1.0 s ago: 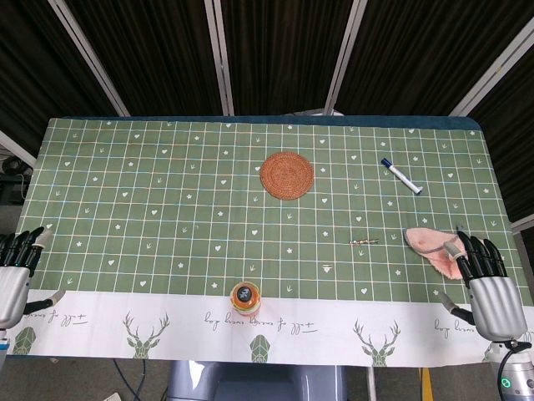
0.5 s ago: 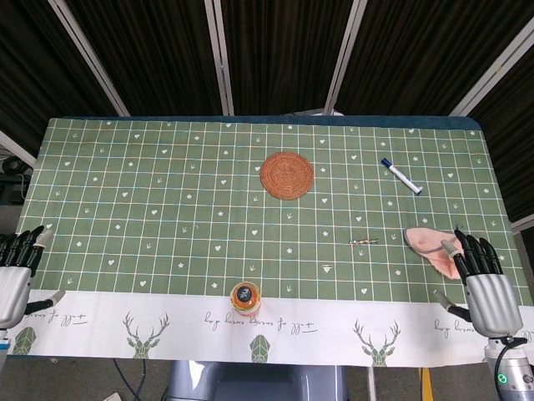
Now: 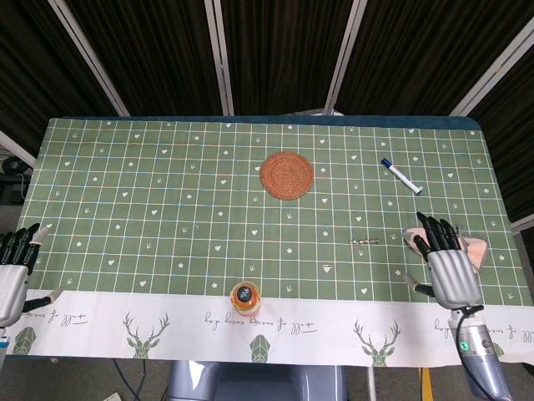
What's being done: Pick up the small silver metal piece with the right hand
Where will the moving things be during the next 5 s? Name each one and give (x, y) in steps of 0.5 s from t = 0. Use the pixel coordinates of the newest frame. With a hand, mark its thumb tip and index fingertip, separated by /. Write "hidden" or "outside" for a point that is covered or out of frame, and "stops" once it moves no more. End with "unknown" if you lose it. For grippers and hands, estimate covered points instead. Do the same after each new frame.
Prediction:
small silver metal piece: (364, 242) (364, 242) (364, 242) (364, 242) (364, 242) (364, 242) (362, 242) (361, 242) (363, 241) (356, 241) (338, 238)
left robot hand: (62, 288)/(48, 227) (58, 286)/(43, 226) stops
right robot hand: (405, 274)/(406, 233) (366, 259)/(366, 235) (350, 251)/(352, 234) (345, 246)/(347, 231) (344, 245)/(346, 231) (345, 243)/(347, 233) (346, 242)/(347, 236) (346, 242)/(346, 237) (351, 241)/(351, 236) (345, 241)/(345, 236) (327, 237)/(327, 232)

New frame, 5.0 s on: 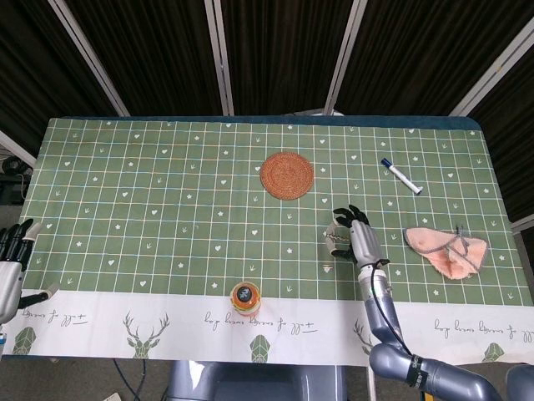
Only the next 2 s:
small silver metal piece: (338, 238) (329, 233) (322, 241) (323, 247) (324, 252)
right robot hand: (327, 237)/(327, 232) (325, 230)/(326, 224) (319, 237)/(321, 231) (321, 245)/(323, 239) (322, 251)/(324, 245)

